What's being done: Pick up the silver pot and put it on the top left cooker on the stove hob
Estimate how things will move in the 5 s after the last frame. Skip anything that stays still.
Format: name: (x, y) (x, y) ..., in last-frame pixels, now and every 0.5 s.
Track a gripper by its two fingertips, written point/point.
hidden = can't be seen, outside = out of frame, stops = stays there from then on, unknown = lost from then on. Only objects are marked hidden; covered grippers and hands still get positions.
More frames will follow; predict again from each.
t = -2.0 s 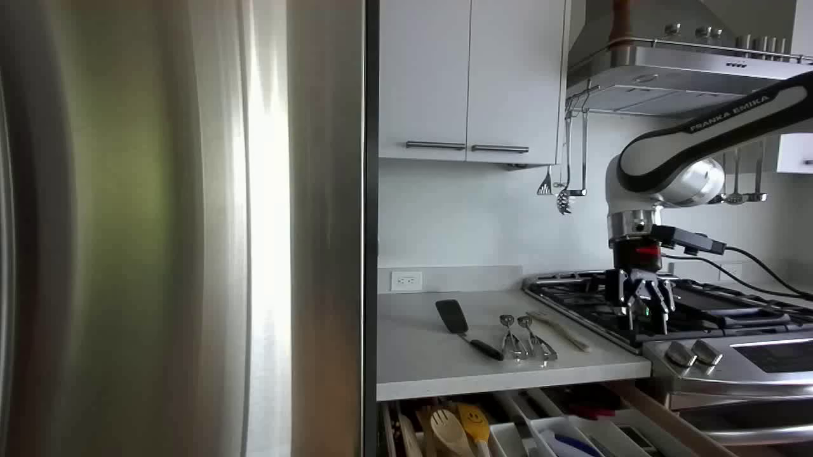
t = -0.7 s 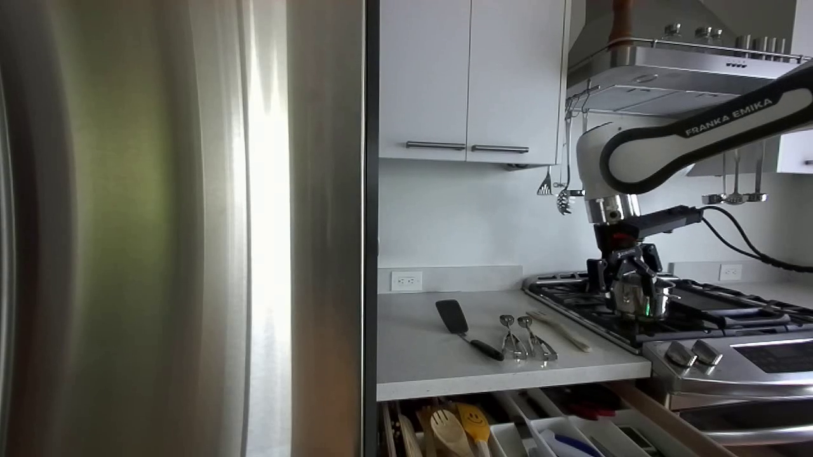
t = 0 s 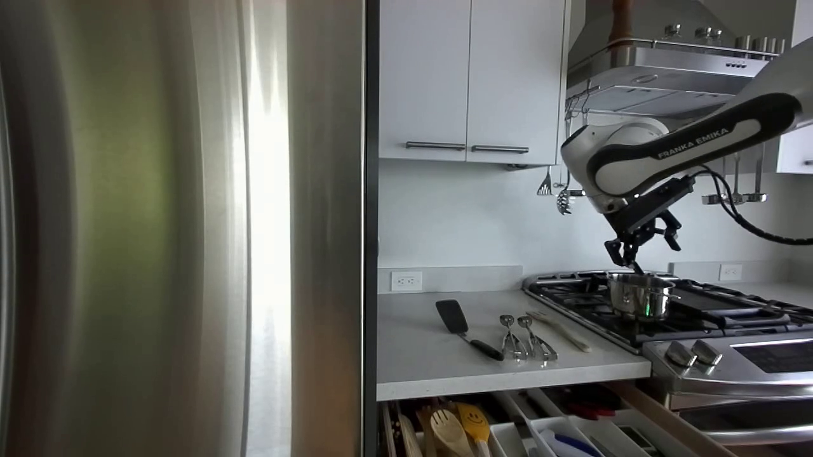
gripper: (674, 249)/(641, 272) (700, 247)/(673, 276) (696, 260)/(676, 291) (693, 258)/(673, 290) (686, 262)/(669, 294) (679, 268)/(665, 300) (676, 270)/(664, 301) (675, 274)/(665, 300) (672, 281)/(663, 304) (670, 283)/(663, 301) (673, 284)/(669, 296)

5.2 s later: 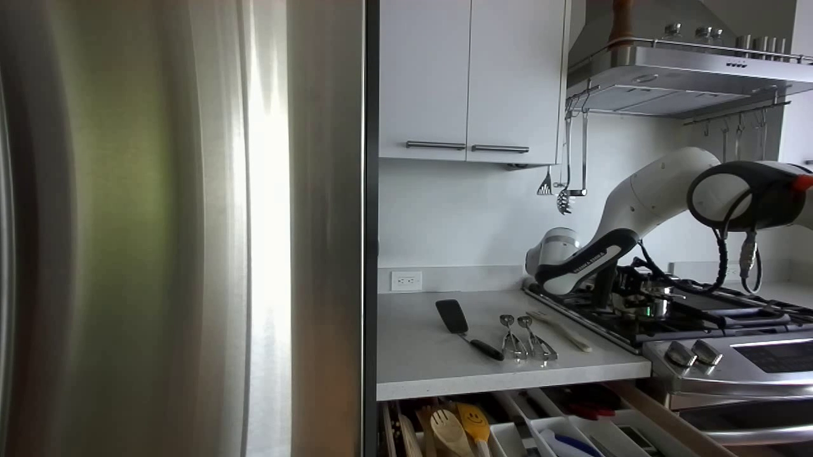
silver pot: (642, 296) (642, 296) (642, 296) (641, 295) (630, 290) (619, 285) (611, 278) (611, 265) stops
gripper: (675, 282)/(672, 296) (678, 278)/(676, 295) (676, 274)/(677, 294) (676, 281)/(677, 291) (674, 281)/(674, 283) (658, 281)/(658, 283) (646, 278)/(646, 280) (642, 258)/(642, 260) (637, 253)/(636, 255) (636, 257)/(636, 259) (638, 248)/(638, 250)

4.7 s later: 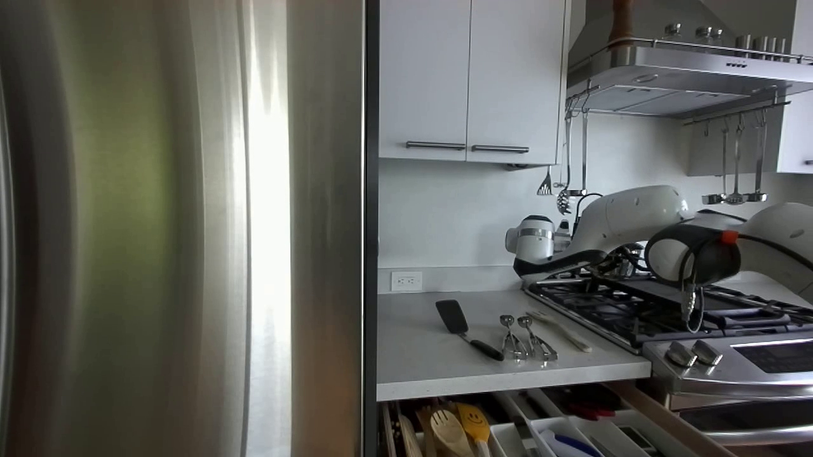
silver pot: (612, 259) (613, 259) (608, 269) (605, 272) (598, 274) (594, 275) (591, 276) stops
gripper: (638, 254)/(637, 256) (637, 248)/(637, 250) (630, 261)/(630, 262) (628, 265)/(627, 267) (621, 268)/(621, 269) (618, 266)/(617, 268) (622, 263)/(622, 264) (621, 265)/(621, 267) (620, 269)/(621, 270) (620, 262)/(621, 273) (611, 255)/(614, 280)

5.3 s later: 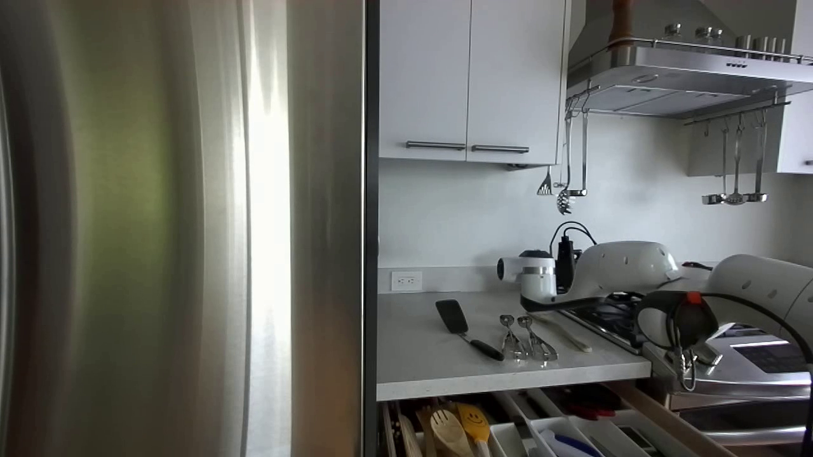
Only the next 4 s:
gripper: (591, 258)/(595, 283) (557, 257)/(562, 281) (543, 253)/(551, 275) (536, 251)/(549, 270) (563, 254)/(572, 277) (606, 272)/(606, 301) (640, 289)/(628, 319) (670, 279)/(653, 307) unknown

